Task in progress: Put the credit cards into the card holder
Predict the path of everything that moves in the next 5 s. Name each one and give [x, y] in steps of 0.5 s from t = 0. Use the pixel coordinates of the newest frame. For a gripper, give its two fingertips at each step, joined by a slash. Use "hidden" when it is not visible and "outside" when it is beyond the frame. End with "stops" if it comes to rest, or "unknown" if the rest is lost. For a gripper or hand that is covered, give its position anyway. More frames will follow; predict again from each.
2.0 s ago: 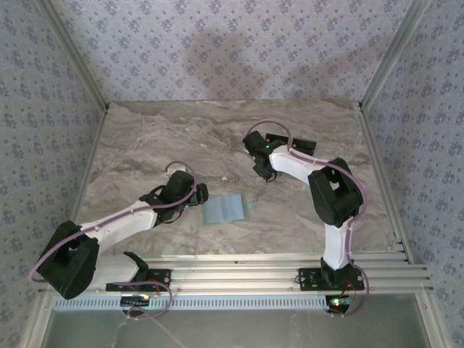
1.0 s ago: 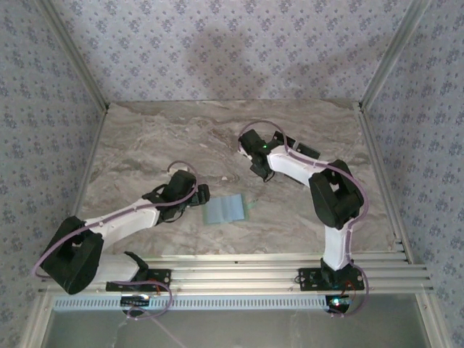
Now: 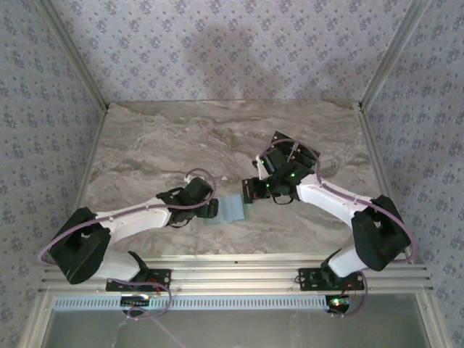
black credit card: [247, 191] [236, 196] [235, 201] [237, 202] [236, 202] [230, 203] [228, 205] stops
robot's left gripper: [188, 203]/[212, 205] [183, 208]/[207, 211] [180, 209]/[204, 212] [180, 210]/[204, 212] [180, 210]/[203, 212] stops
robot's right gripper: [250, 192]/[250, 192] [239, 197]/[239, 197] [234, 201]/[235, 201] [243, 203]/[243, 204] [240, 203]/[240, 203] [233, 205]/[233, 205] [232, 206]/[232, 206] [231, 206]/[231, 206] [234, 205]/[234, 205] [233, 209]/[233, 209] [232, 209]/[232, 209]

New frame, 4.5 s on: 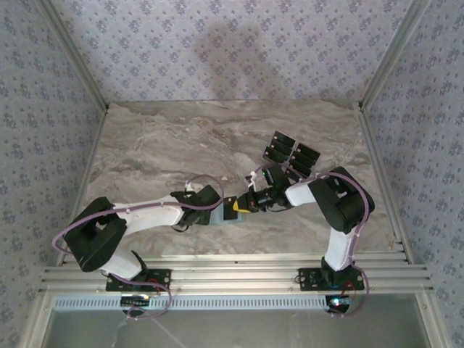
robot's left gripper: [178, 210]/[201, 213] [177, 209]/[200, 212] [181, 200]/[206, 203] [179, 206]/[202, 210] stops

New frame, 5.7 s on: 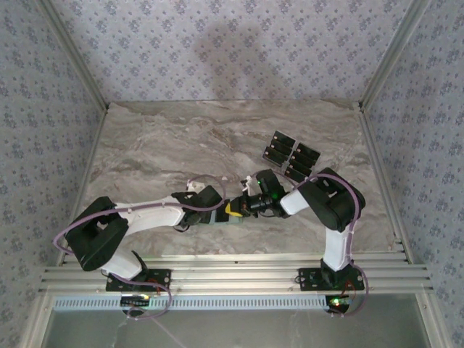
black credit card: [223, 210] [221, 210] [219, 210] [219, 210] [220, 210] [220, 210] [219, 210] [217, 210] [213, 210] stops
robot's left gripper: [179, 207]/[202, 210] [178, 207]/[202, 210] [178, 207]/[201, 210] [178, 207]/[201, 210] [174, 202]/[198, 203] [165, 207]/[189, 207] [167, 212]/[191, 212] stops

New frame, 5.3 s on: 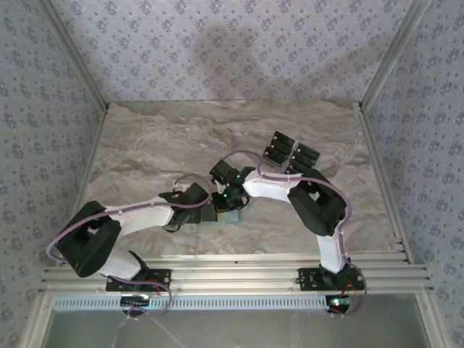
robot's left gripper: [169, 212]/[192, 212] [169, 212]/[192, 212] [167, 206]/[191, 205] [169, 201]/[193, 200] [170, 201]/[194, 200] [172, 201]/[196, 200] [172, 201]/[196, 200] [172, 200]/[195, 199] [161, 199]/[186, 195] [164, 201]/[189, 198] [169, 199]/[193, 197]
robot's right gripper: [218, 211]/[218, 211] [217, 211]/[218, 211] [219, 199]/[227, 198] [228, 209]/[237, 208] [228, 210]/[237, 209] [224, 210]/[233, 210] [219, 208]/[227, 208] [213, 206]/[220, 207] [199, 209]/[207, 209] [237, 177]/[247, 176] [285, 176]/[295, 172]

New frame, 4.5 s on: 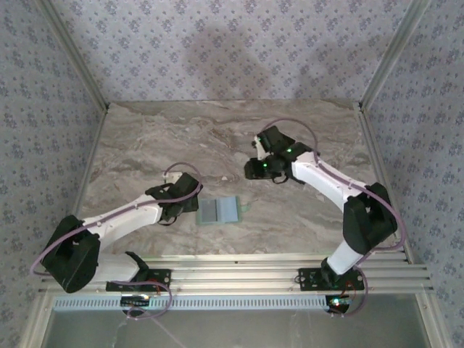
robot's left gripper: [164, 202]/[189, 199] [169, 199]/[194, 197] [171, 200]/[195, 199] [171, 200]/[195, 199] [171, 200]/[196, 198] [171, 200]/[196, 199] [171, 200]/[196, 199] [171, 200]/[196, 199] [172, 198]/[197, 197] [173, 197]/[198, 196] [179, 201]/[203, 203]
robot's right gripper: [247, 174]/[257, 174] [288, 177]/[297, 173] [293, 174]/[302, 170] [295, 174]/[298, 172] [291, 175]/[298, 172] [293, 171]/[299, 167] [293, 174]/[298, 170] [294, 173]/[296, 171] [287, 175]/[288, 175] [281, 167]/[282, 167] [262, 172]/[262, 172]

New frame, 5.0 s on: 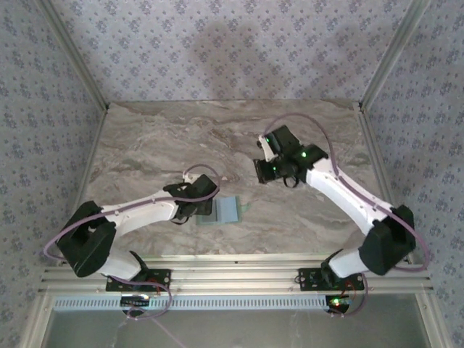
black credit card: [259, 171] [231, 199] [227, 202] [223, 206] [223, 207] stops
robot's right gripper: [262, 171]/[263, 171] [236, 199]/[237, 199] [229, 202]/[230, 202] [228, 205]/[228, 205] [228, 207]/[228, 207] stops

